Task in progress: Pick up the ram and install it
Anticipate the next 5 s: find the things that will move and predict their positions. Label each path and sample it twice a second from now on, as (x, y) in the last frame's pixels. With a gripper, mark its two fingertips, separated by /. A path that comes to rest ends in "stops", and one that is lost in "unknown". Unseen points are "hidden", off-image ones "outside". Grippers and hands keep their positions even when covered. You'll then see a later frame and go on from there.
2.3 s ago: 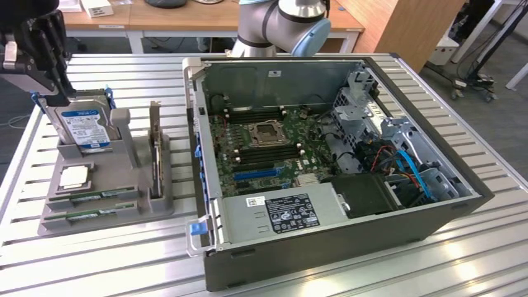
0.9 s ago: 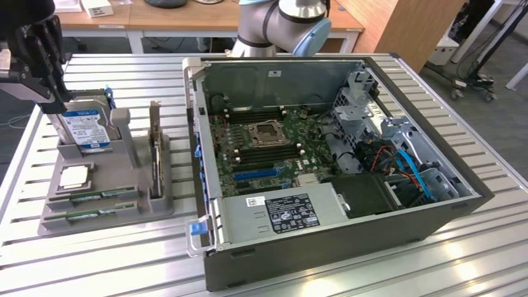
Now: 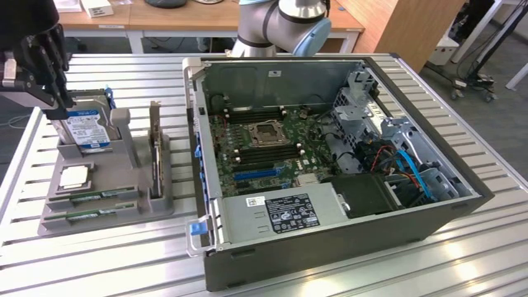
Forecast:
gripper: (64, 106)/(60, 116) (66, 110)/(62, 120) (68, 113)/(64, 123) (70, 118)/(66, 128) (72, 121)/(68, 131) (73, 124)/(70, 134) (75, 127)/(71, 137) (75, 128)/(72, 138) (76, 128)/(72, 138) (76, 130)/(73, 140) (77, 132)/(74, 142)

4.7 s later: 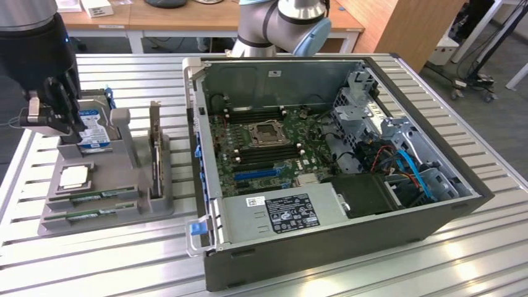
gripper: (77, 131)/(73, 141) (78, 133)/(75, 143) (81, 139)/(78, 148) (82, 142)/(80, 152) (84, 145)/(81, 155) (85, 146)/(82, 156) (85, 147)/(82, 156) (85, 148)/(83, 157) (86, 150)/(84, 159) stops

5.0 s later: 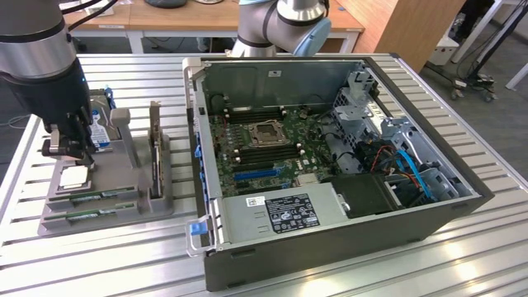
gripper: (88, 153)/(86, 163) (88, 154)/(85, 164) (87, 158)/(85, 168) (86, 164)/(83, 174) (85, 167)/(83, 177) (85, 169)/(82, 179) (85, 170)/(82, 181) (85, 172)/(82, 182) (84, 174)/(81, 185) (84, 176)/(81, 187) (83, 178)/(80, 190)

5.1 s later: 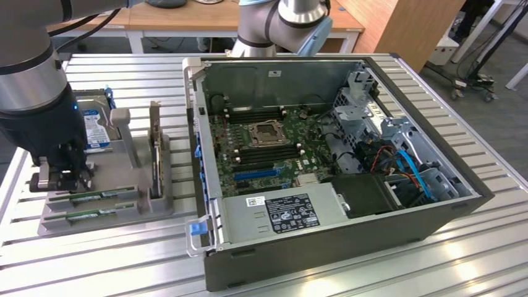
gripper: (83, 179)/(80, 190) (83, 179)/(80, 190) (84, 180)/(81, 191) (85, 182)/(82, 193) (86, 184)/(83, 195) (87, 186)/(85, 197) (89, 187)/(86, 198) (89, 188)/(87, 199) stops

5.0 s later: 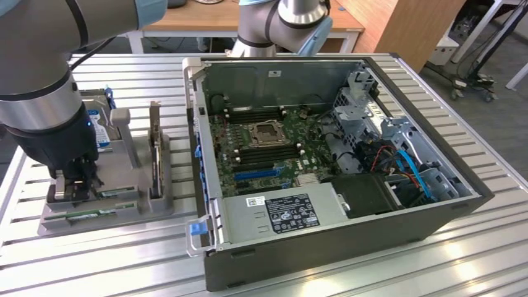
gripper: (93, 188)/(90, 199) (98, 187)/(96, 198) (99, 187)/(97, 198) (100, 188)/(98, 198) (101, 189)/(99, 200) (102, 190)/(100, 201) (102, 191)/(100, 202) (102, 192)/(100, 202) (102, 193)/(100, 203) stops

